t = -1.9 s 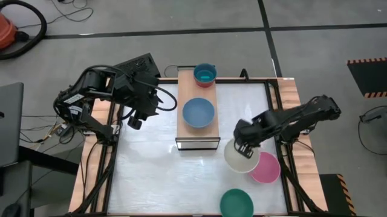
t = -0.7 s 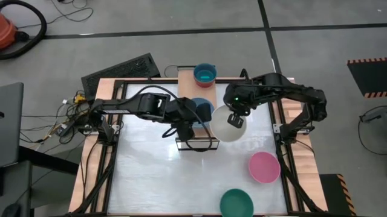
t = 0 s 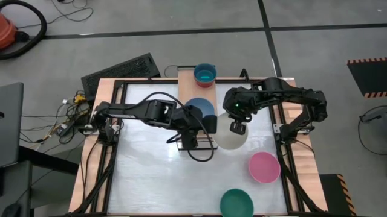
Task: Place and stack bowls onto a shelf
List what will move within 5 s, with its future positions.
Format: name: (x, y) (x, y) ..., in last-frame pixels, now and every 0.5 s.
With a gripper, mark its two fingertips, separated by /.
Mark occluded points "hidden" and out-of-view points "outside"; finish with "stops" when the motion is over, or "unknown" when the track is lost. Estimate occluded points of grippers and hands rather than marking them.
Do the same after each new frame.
white bowl: (229, 131) (228, 129) (226, 128) (224, 125) (213, 112) (202, 102) (200, 105) (200, 108) stops
robot's left gripper: (215, 128)/(207, 128) (211, 125)/(209, 125) (210, 125)/(210, 125) (209, 125)/(209, 125) (196, 113)/(196, 113) (187, 110)/(187, 110) (184, 111)/(184, 111) (184, 113)/(184, 113) (184, 114)/(184, 114) (183, 114)/(183, 114) (183, 111)/(183, 111)
robot's right gripper: (230, 116)/(230, 116) (228, 116)/(228, 116) (223, 119)/(223, 114) (223, 115)/(222, 102) (237, 103)/(237, 89) (243, 102)/(243, 89) stops

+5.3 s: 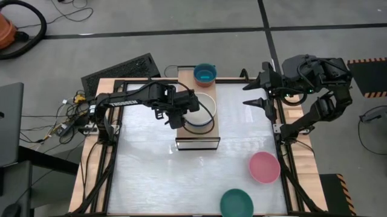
robot's left gripper: (183, 111)/(183, 111) (188, 107)/(184, 109) (183, 95)/(180, 97) (185, 104)/(185, 104) (188, 108)/(188, 108) (188, 111)/(188, 111) (187, 115)/(187, 115) (187, 107)/(187, 107) (185, 101)/(185, 101) (184, 103)/(185, 107) (184, 103)/(185, 107)
robot's right gripper: (243, 103)/(243, 90) (244, 104)/(244, 91) (244, 104)/(244, 91) (244, 102)/(244, 90) (244, 102)/(244, 89) (243, 102)/(244, 89) (243, 102)/(244, 89) (243, 106)/(245, 95) (245, 135)/(254, 130) (243, 167)/(253, 164) (251, 175)/(261, 171)

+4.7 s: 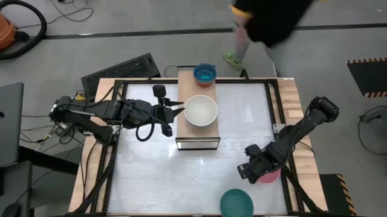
pink bowl: (264, 168) (264, 168) (265, 167) (266, 165) (254, 160) (237, 166) (223, 171) (213, 177) (208, 182) (208, 185) (210, 187)
robot's left gripper: (184, 103)/(185, 107) (183, 104)/(183, 108) (182, 105)/(183, 109) (184, 109)/(184, 113) (189, 126)/(188, 130) (190, 135)/(188, 139) (189, 139)/(186, 144) (187, 139)/(184, 144) (183, 146)/(178, 151) (183, 146)/(175, 154) (184, 145)/(173, 156)
robot's right gripper: (248, 172)/(258, 169) (251, 178)/(260, 173) (259, 181)/(262, 177) (263, 177)/(263, 177) (263, 175)/(263, 174) (250, 179)/(249, 179) (238, 184)/(238, 184) (238, 189)/(237, 189) (231, 192)/(231, 192) (233, 193)/(232, 193) (231, 187)/(231, 187)

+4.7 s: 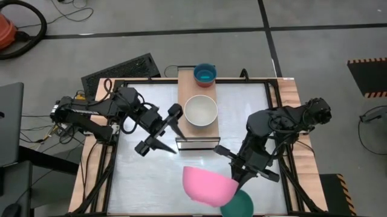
pink bowl: (209, 186) (210, 187) (209, 186) (201, 169) (203, 171) (200, 168) (197, 165) (194, 156) (196, 121) (197, 107) (199, 107)
robot's left gripper: (186, 141)/(177, 152) (189, 151)/(177, 161) (185, 155)/(172, 164) (183, 160)/(169, 168) (181, 162)/(175, 166) (177, 167)/(176, 167) (180, 164)/(180, 164) (168, 168)/(168, 168) (184, 140)/(184, 140) (186, 119)/(186, 119) (188, 116)/(188, 116)
robot's right gripper: (234, 193)/(234, 193) (227, 186)/(227, 186) (236, 191)/(235, 191) (226, 177)/(226, 177) (227, 177)/(227, 176) (225, 174)/(223, 173) (224, 170)/(211, 162) (228, 156)/(213, 148) (240, 126)/(230, 118) (250, 112)/(241, 102) (241, 118)/(233, 108)

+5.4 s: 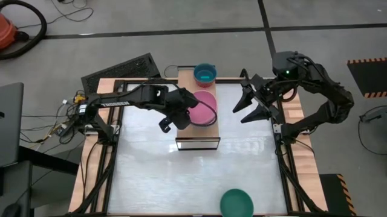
robot's left gripper: (189, 119)/(189, 119) (189, 116)/(188, 117) (191, 111)/(187, 115) (193, 108)/(191, 114) (195, 114)/(195, 114) (193, 113)/(193, 113) (193, 109)/(193, 109) (181, 110)/(181, 115) (182, 117)/(181, 124) (181, 119)/(181, 126) (180, 124)/(180, 130)
robot's right gripper: (241, 122)/(233, 112) (241, 122)/(233, 113) (241, 121)/(233, 111) (241, 134)/(236, 123) (243, 145)/(239, 133) (244, 146)/(239, 133) (246, 150)/(243, 139) (244, 178)/(248, 170) (241, 186)/(247, 178) (240, 194)/(246, 186) (239, 194)/(244, 186)

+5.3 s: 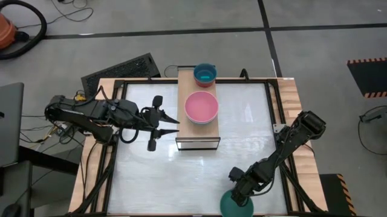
green bowl: (236, 205) (235, 185) (233, 165) (228, 154) (223, 153) (223, 151) (226, 154) (225, 153) (224, 152) (211, 133) (206, 122)
robot's left gripper: (180, 124)/(179, 131) (180, 123)/(179, 130) (184, 127)/(182, 132) (202, 139)/(201, 140) (198, 151)/(195, 152) (198, 155)/(195, 160) (199, 150)/(196, 155) (204, 148)/(199, 156) (200, 152)/(193, 159) (194, 130)/(191, 137) (195, 131)/(190, 135)
robot's right gripper: (239, 194)/(244, 186) (242, 188)/(243, 188) (241, 163)/(241, 163) (237, 142)/(237, 142) (230, 141)/(230, 141) (228, 139)/(228, 139) (226, 139)/(226, 139) (225, 137)/(225, 137) (224, 141)/(224, 141) (217, 120)/(217, 120) (215, 115)/(215, 115)

